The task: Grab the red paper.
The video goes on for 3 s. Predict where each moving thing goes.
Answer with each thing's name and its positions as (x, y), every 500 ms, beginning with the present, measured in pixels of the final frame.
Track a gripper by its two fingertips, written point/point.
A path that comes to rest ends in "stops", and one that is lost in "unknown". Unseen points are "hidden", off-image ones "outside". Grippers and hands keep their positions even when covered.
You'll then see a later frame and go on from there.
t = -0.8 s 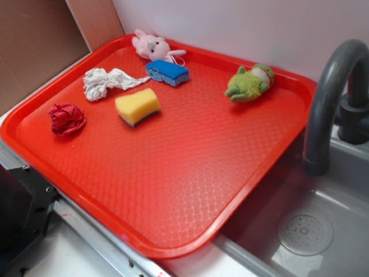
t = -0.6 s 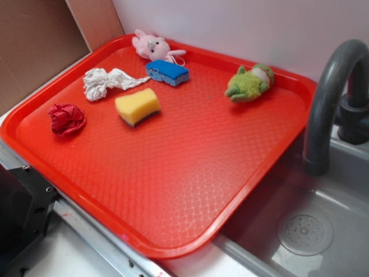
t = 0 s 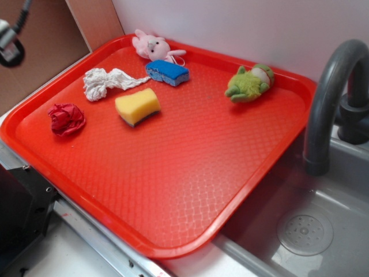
crumpled red paper: (67, 119) (67, 119) (66, 119) (66, 119) (66, 120) (62, 105) (70, 64)
robot's right gripper: outside/(9, 64) (1, 86)/(31, 92) (33, 104)/(62, 109) (51, 118)/(78, 126) (58, 126)/(81, 134) (52, 111)/(73, 120) (58, 68)/(75, 80)

